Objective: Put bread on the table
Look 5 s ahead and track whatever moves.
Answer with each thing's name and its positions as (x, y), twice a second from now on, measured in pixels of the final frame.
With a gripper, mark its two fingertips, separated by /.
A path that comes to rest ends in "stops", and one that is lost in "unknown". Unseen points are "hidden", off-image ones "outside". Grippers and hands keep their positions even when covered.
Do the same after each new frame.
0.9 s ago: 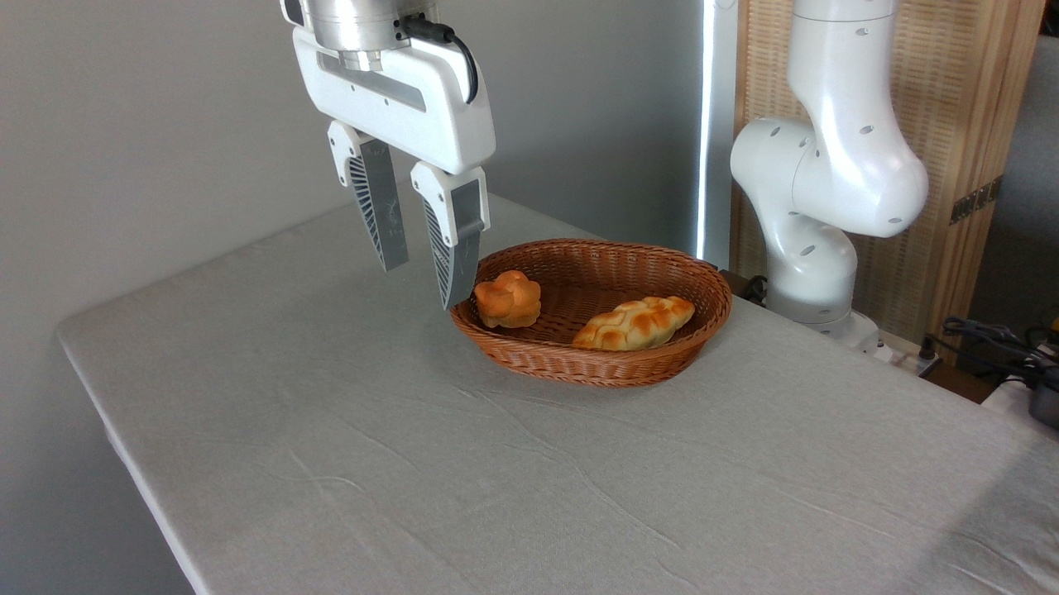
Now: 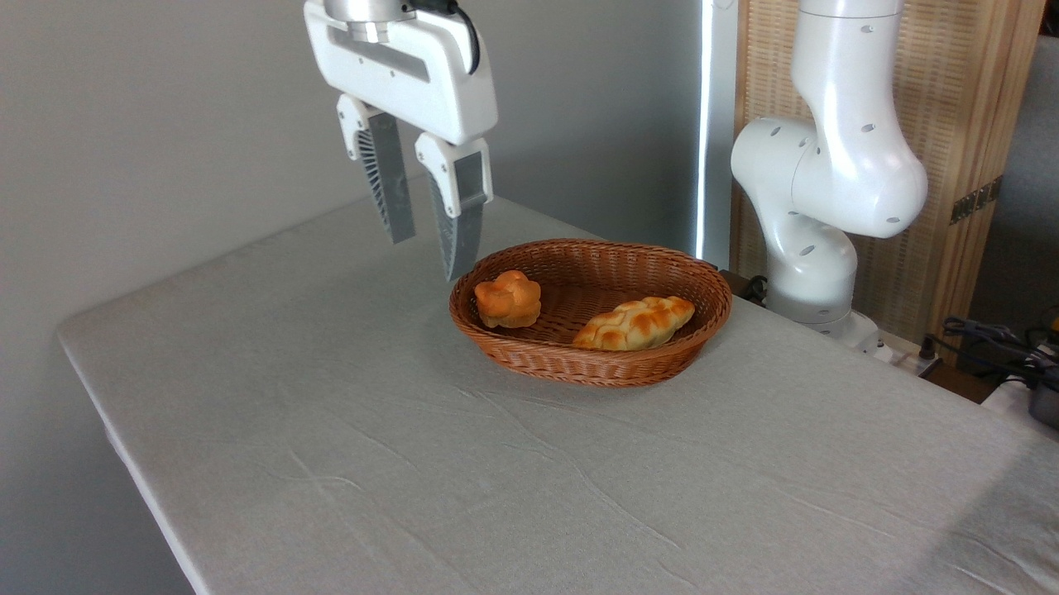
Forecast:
round flower-shaped bread bun: (508, 299) (508, 299) (508, 299) (508, 301) (506, 302) (505, 301) (501, 282) (426, 285) (370, 329) (356, 361) (356, 365)
white robot gripper with gray fingers: (404, 238)/(458, 278) (484, 229)/(525, 265) (508, 241)/(531, 275) (504, 263)/(517, 297) (505, 280)/(514, 312) (504, 291)/(509, 304) (499, 273)/(504, 283) (429, 273)/(431, 283) (373, 318)/(375, 329) (359, 337)/(359, 364) (354, 303)/(361, 344)

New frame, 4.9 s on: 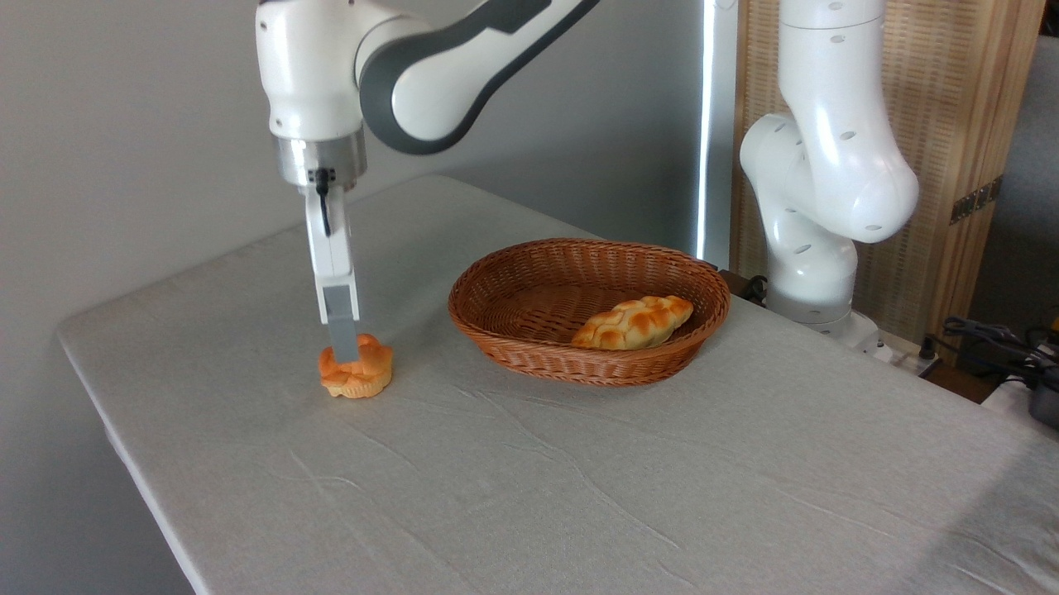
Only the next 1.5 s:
white robot gripper with gray fingers: (347, 321)/(346, 362) (379, 233)/(422, 271) (392, 235)/(450, 271) (382, 235)/(434, 273)

